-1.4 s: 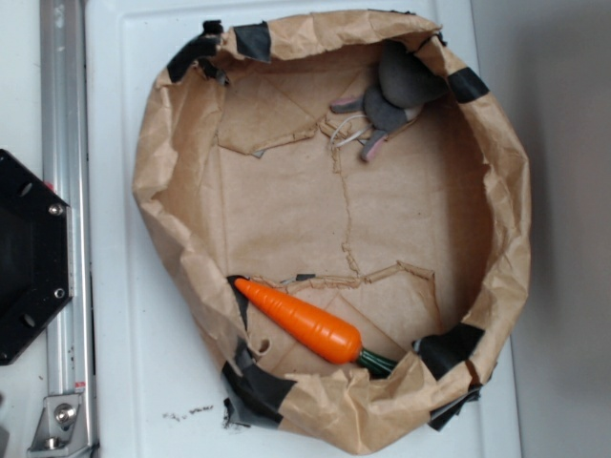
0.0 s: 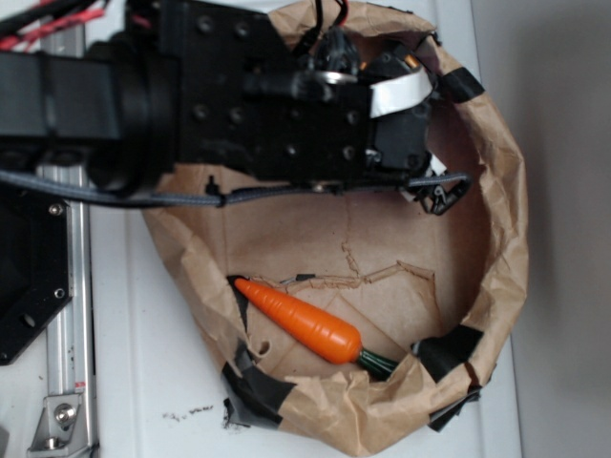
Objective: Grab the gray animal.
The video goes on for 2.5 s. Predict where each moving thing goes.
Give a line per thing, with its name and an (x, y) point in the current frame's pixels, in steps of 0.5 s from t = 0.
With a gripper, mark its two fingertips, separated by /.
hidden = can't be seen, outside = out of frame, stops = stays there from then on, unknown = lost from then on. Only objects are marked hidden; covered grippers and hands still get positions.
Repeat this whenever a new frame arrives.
black robot gripper: (411, 194)/(355, 72) (413, 184)/(361, 68) (415, 175)/(367, 64) (418, 166)/(373, 60) (408, 166)/(369, 74) (396, 169)/(362, 92)

